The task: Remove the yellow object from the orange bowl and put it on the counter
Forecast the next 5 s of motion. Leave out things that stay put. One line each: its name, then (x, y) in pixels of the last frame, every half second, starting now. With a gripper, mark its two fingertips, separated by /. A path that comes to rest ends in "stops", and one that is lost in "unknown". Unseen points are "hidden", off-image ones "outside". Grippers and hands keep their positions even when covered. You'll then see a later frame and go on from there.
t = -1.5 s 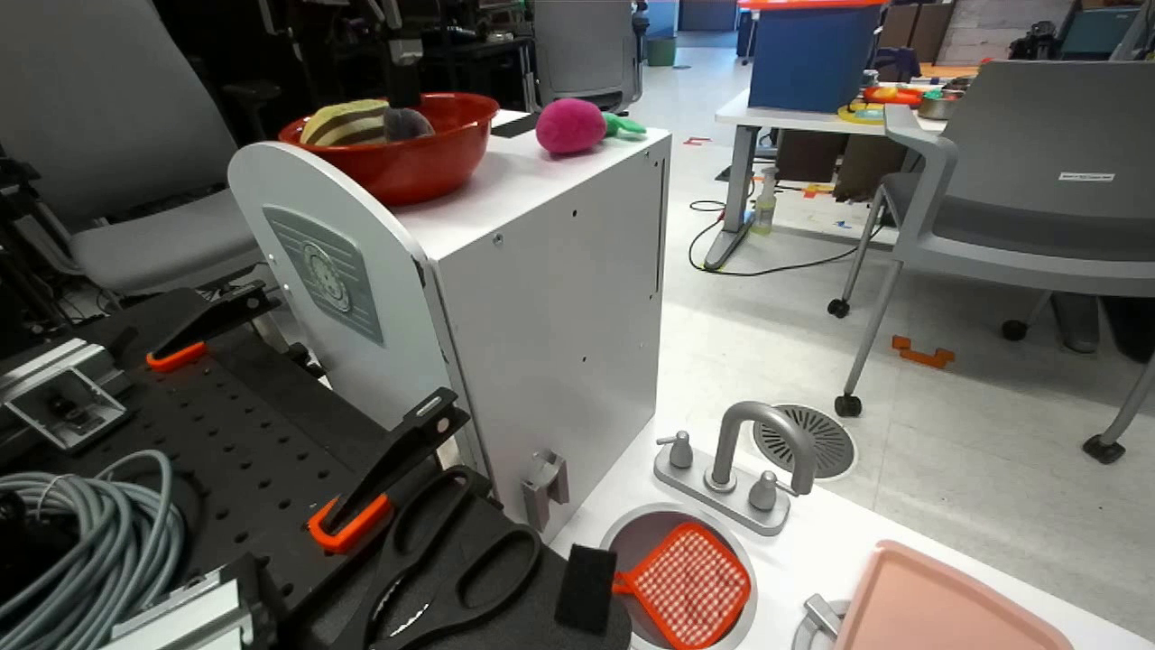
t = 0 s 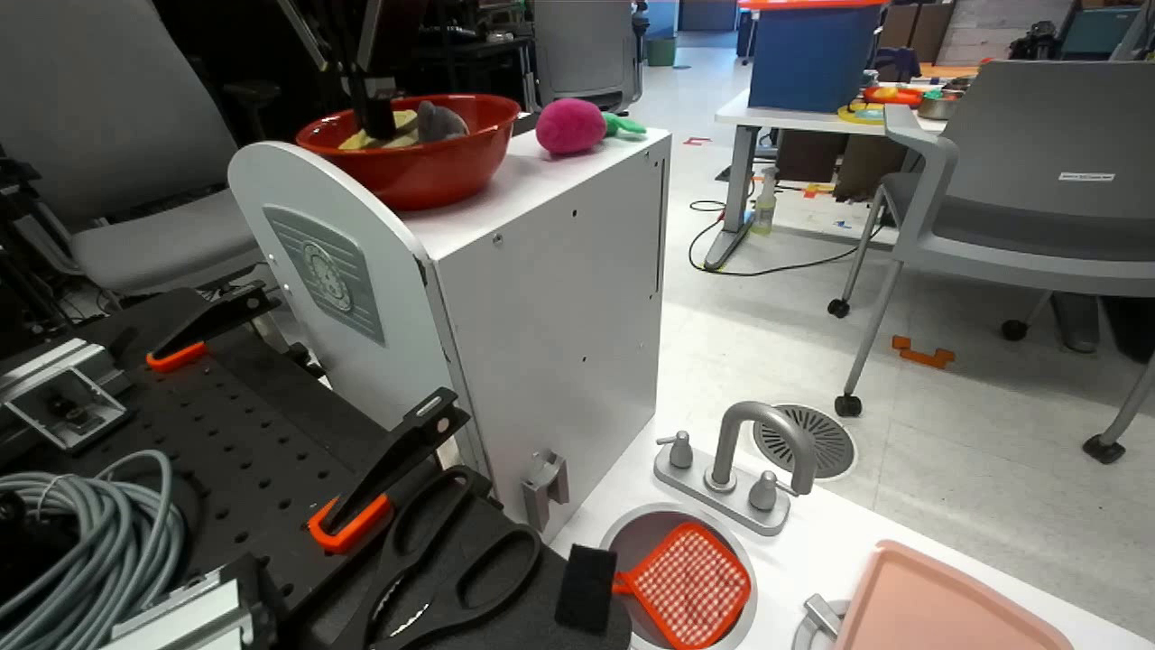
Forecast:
yellow striped plush toy: (379, 141) (384, 110) (388, 82) (389, 74) (390, 67) (376, 52) (374, 38) (388, 24) (426, 4) (506, 11) (567, 32)
black robot gripper: (383, 139)/(366, 128) (380, 95)/(365, 87) (376, 55)/(364, 49) (368, 44)/(359, 39) (359, 34)/(354, 29) outside outside outside outside outside outside

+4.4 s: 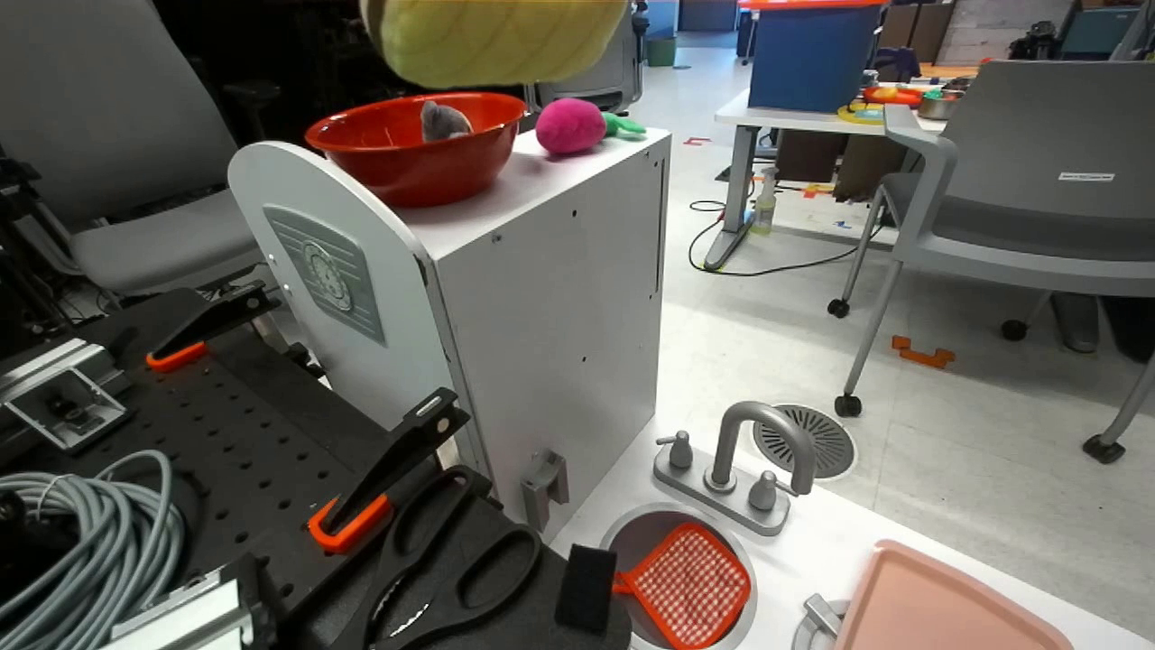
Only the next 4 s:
yellow striped plush toy: (494, 5) (555, 31) (611, 100) (633, 554) hidden hidden hidden hidden hidden
black robot gripper: outside outside outside (571, 43)/(539, 24) (554, 45)/(523, 27) (463, 96)/(444, 71) (457, 105)/(437, 79) stops

